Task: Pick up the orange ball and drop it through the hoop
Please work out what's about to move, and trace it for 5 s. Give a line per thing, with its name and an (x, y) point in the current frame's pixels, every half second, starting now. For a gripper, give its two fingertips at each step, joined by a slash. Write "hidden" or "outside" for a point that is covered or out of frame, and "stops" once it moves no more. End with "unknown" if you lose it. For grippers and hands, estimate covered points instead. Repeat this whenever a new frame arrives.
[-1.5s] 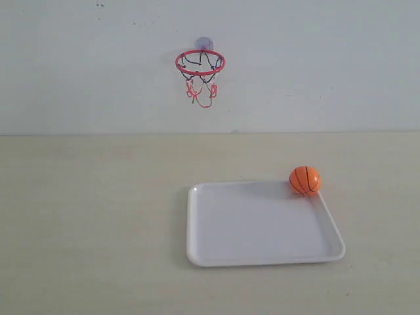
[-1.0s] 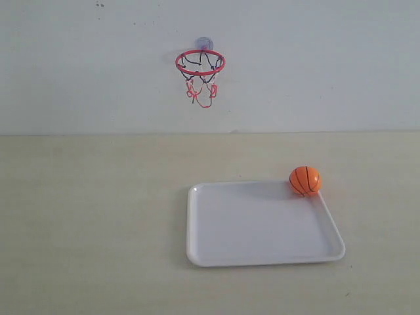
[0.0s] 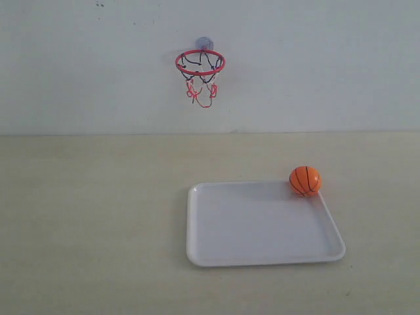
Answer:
small orange basketball: (305, 181) (305, 181) (305, 181) (305, 181) (305, 181) (305, 181) (305, 181) (305, 181) (305, 179) (277, 139) (250, 100)
robot's right gripper: outside outside outside outside (322, 118)/(324, 118) (293, 142)/(329, 136) (283, 168)/(329, 163) (281, 177)/(324, 171) (293, 182)/(321, 179) (302, 126)/(334, 121) (237, 99)/(263, 99)

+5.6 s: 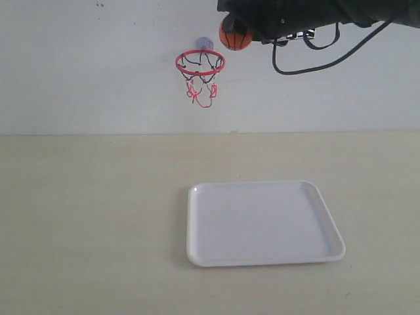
small orange basketball: (236, 34) (232, 56) (226, 44) (211, 32) (207, 35) (204, 37) (205, 48) (205, 48) (195, 97) (181, 134) (180, 133)
robot's right gripper: (223, 26)/(250, 34) (223, 50)/(248, 56) (216, 34)/(238, 42) (201, 35)/(221, 40) (192, 36)/(213, 39) (195, 34)/(216, 37) (196, 45)/(217, 48) (196, 44)/(217, 49) (212, 47)/(213, 47) (279, 69)/(279, 69) (339, 62)/(339, 62)

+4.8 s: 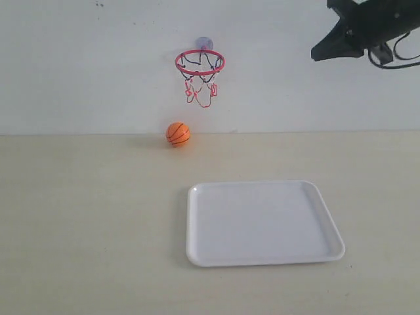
small orange basketball: (178, 134) (182, 131) (190, 130) stops
robot's right gripper: (311, 55)/(311, 55) (390, 87)/(390, 87) (409, 45)/(410, 45) outside outside outside outside outside outside stops

